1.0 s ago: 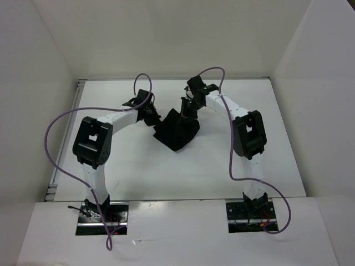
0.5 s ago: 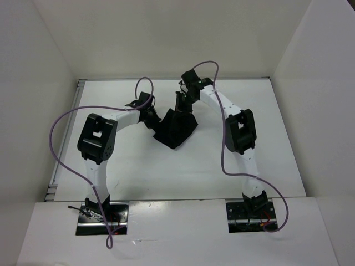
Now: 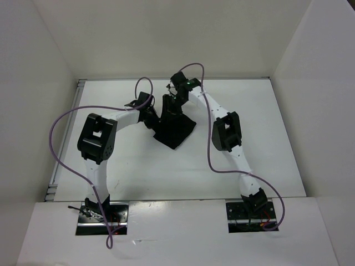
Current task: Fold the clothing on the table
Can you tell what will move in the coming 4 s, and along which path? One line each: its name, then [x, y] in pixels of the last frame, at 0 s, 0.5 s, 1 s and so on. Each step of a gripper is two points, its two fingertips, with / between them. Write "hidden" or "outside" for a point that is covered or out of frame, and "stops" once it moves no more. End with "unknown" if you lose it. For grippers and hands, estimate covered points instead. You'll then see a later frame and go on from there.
robot's left gripper: [161, 126]/[161, 126] [150, 114]/[150, 114] [168, 109]/[168, 109] [168, 127]/[168, 127] [161, 132]/[161, 132] [163, 111]/[163, 111] [173, 107]/[173, 107] [171, 112]/[171, 112] [165, 113]/[165, 113]
robot's right gripper: [161, 121]/[167, 122] [172, 105]/[176, 106] [180, 113]/[180, 113] [180, 113]/[180, 113] [183, 115]/[183, 115] [192, 83]/[195, 84] [202, 121]/[205, 122] [203, 127]/[206, 129] [204, 125]/[207, 127]

